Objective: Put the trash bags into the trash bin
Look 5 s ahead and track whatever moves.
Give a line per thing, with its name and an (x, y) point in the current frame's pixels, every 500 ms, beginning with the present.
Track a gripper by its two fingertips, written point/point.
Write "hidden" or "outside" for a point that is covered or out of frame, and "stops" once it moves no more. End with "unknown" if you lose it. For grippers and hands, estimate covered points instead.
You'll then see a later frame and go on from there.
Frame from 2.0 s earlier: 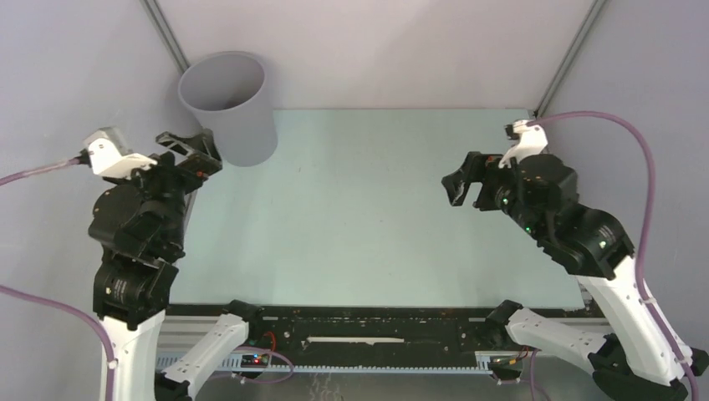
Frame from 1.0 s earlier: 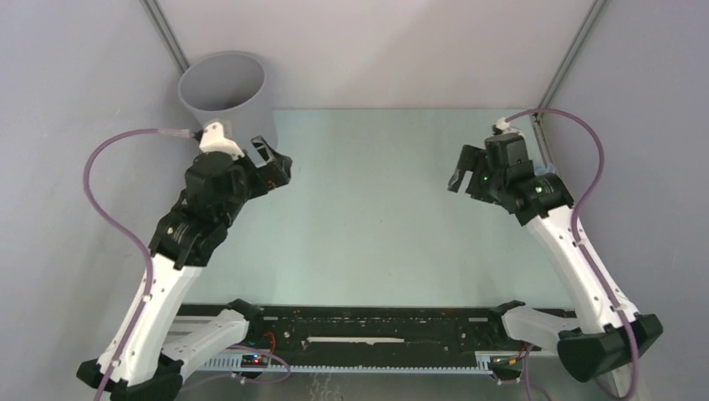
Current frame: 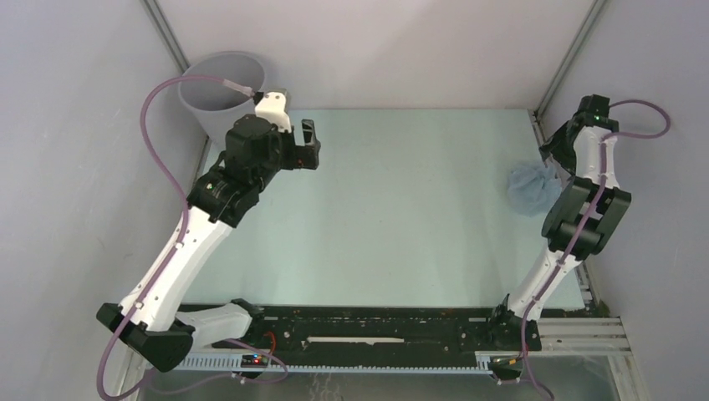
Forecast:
light blue plastic trash bag: (534, 187) (490, 205) (417, 228) (400, 232) (400, 230) (400, 230) (400, 230) (403, 223) (407, 216) (399, 224) (381, 212)
robot's left gripper: (282, 139)/(318, 143) (291, 131)/(326, 136) (312, 158)/(342, 150) (323, 215)/(347, 199) (327, 210)/(350, 193) (329, 185)/(353, 168) (330, 195)/(354, 178) (327, 231)/(348, 215) (355, 230)/(375, 214) (377, 218)/(383, 214) (332, 206)/(332, 206)
robot's right gripper: (546, 160)/(569, 178) (482, 189)/(505, 199) (393, 213)/(417, 209) (389, 206)/(413, 202) (391, 181)/(412, 182) (390, 191)/(407, 192) (387, 202)/(404, 202) (395, 194)/(395, 194) (398, 178)/(398, 178) (401, 189)/(401, 189) (447, 185)/(447, 185)

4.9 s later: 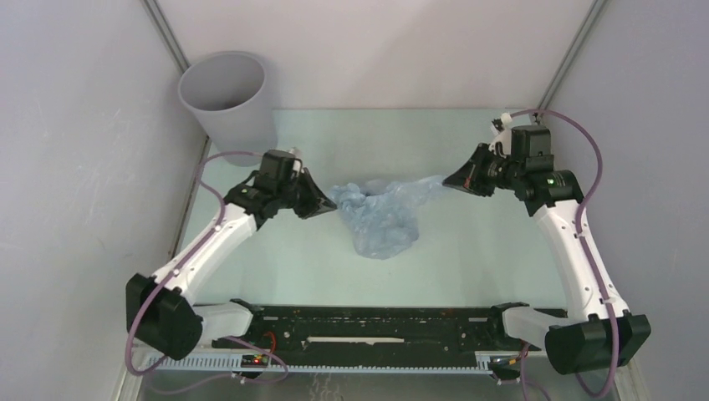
light blue plastic trash bag: (383, 215) (369, 196) (374, 197) (383, 202) (393, 200) (400, 198) (391, 192) (374, 141) (371, 183) (381, 134) (391, 172)
robot's left gripper: (336, 207)/(336, 207) (337, 193)/(337, 193) (328, 185)/(333, 180) (312, 221)/(335, 213) (332, 229)/(359, 228) (365, 221)/(386, 224) (360, 226)/(360, 226) (321, 102)/(321, 102) (328, 259)/(328, 259) (343, 70)/(343, 70) (333, 241)/(333, 241)
robot's right gripper: (445, 183)/(445, 183) (431, 183)/(431, 183) (418, 164)/(418, 164) (413, 206)/(413, 206) (423, 194)/(423, 194) (426, 192)/(426, 192) (431, 191)/(431, 191) (453, 127)/(453, 127) (419, 249)/(419, 249) (455, 96)/(455, 96) (440, 246)/(440, 246)

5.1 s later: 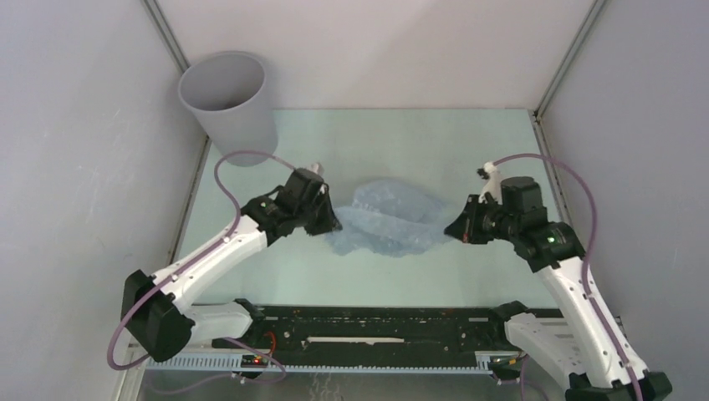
light blue plastic trash bag: (393, 218) (392, 211) (393, 206) (390, 206) (385, 209) (379, 212) (384, 214) (403, 228) (407, 238) (410, 233) (408, 209)
robot's left gripper: (340, 226)/(340, 226) (361, 205)/(361, 205) (363, 198)/(363, 198) (366, 199)/(366, 199) (367, 207)/(367, 207) (364, 212)/(364, 212) (347, 214)/(365, 208) (339, 225)/(358, 226) (372, 253)/(385, 273) (379, 232)/(396, 242) (365, 219)/(384, 226)
robot's right gripper: (446, 231)/(446, 231) (436, 234)/(462, 240) (446, 232)/(469, 248) (441, 200)/(460, 213) (434, 194)/(447, 206) (421, 193)/(433, 202) (438, 203)/(438, 203) (456, 213)/(456, 213) (459, 210)/(459, 210) (458, 207)/(458, 207) (460, 204)/(460, 204)

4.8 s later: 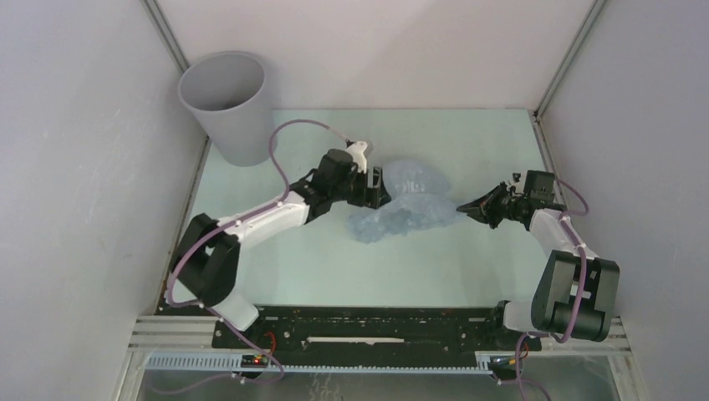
light blue plastic trash bag: (407, 203) (410, 221) (410, 222) (410, 222) (410, 220) (401, 176) (383, 118) (343, 172) (374, 83) (358, 159) (372, 177)
robot's left gripper: (370, 194)/(390, 199) (361, 235)/(377, 243) (355, 257)/(370, 279) (377, 270)/(386, 293) (391, 265)/(395, 272) (357, 234)/(357, 234) (340, 69)/(340, 69) (312, 245)/(312, 245) (322, 78)/(322, 78) (326, 181)/(326, 181) (321, 195)/(321, 195)
robot's right gripper: (459, 208)/(459, 208) (461, 203)/(461, 203) (461, 204)/(461, 204) (459, 206)/(459, 206) (459, 206)/(459, 206) (453, 207)/(453, 207) (444, 57)/(444, 57) (406, 210)/(406, 210) (429, 66)/(429, 66) (414, 173)/(414, 173) (419, 195)/(419, 195)

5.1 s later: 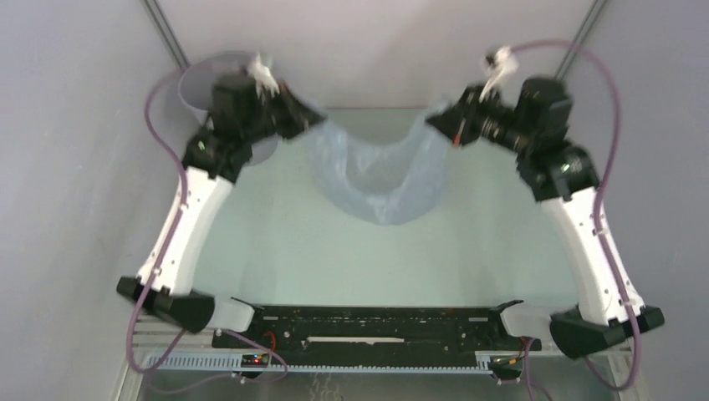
light blue plastic trash bag: (380, 171) (379, 130) (375, 186) (385, 179) (411, 178) (426, 188) (424, 199) stops
grey trash bin: (229, 107) (229, 107) (229, 107) (229, 107) (229, 107) (229, 107) (229, 107) (229, 107) (229, 107) (229, 107) (248, 110)
robot's left gripper: (326, 117)/(326, 117) (323, 157)/(323, 157) (319, 219)/(319, 219) (335, 150)/(335, 150) (340, 144)/(354, 136) (262, 119)/(287, 100) (218, 123)/(227, 94) (224, 138)/(218, 105) (222, 125)/(214, 100) (221, 112)/(221, 112) (237, 109)/(237, 109)
robot's right gripper: (426, 121)/(426, 121) (429, 166)/(429, 166) (425, 229)/(425, 229) (448, 176)/(448, 176) (474, 174)/(474, 174) (481, 163)/(481, 163) (477, 166)/(477, 166) (478, 167)/(478, 167) (479, 166)/(479, 166) (476, 167)/(476, 167) (482, 166)/(482, 166)

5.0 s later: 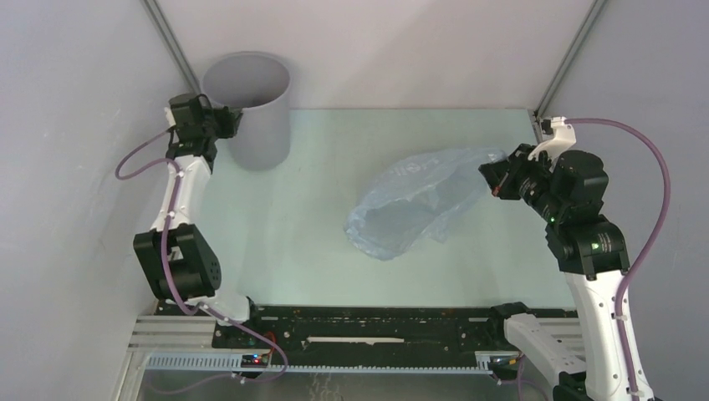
light blue plastic trash bag: (420, 202) (422, 204) (421, 205) (419, 206) (419, 208) (419, 210) (419, 212) (419, 214) (420, 215) (419, 216) (429, 227)
grey trash bin: (249, 110) (300, 126) (319, 135) (330, 144) (332, 155) stops
robot's left gripper: (241, 109)/(241, 109) (282, 129)/(282, 129) (299, 146)/(299, 146) (310, 154)/(310, 154) (307, 169)/(307, 167) (296, 196)/(304, 172) (318, 226)/(340, 214) (358, 244)/(386, 242) (364, 245)/(382, 246) (317, 196)/(337, 179) (307, 177)/(311, 149)
robot's right gripper: (483, 166)/(483, 166) (482, 168)/(482, 168) (478, 169)/(478, 169) (476, 170)/(476, 170) (475, 171)/(475, 171) (472, 172)/(472, 172) (466, 175)/(466, 175) (463, 182)/(463, 182) (467, 181)/(467, 181) (481, 187)/(481, 187) (488, 192)/(488, 192)

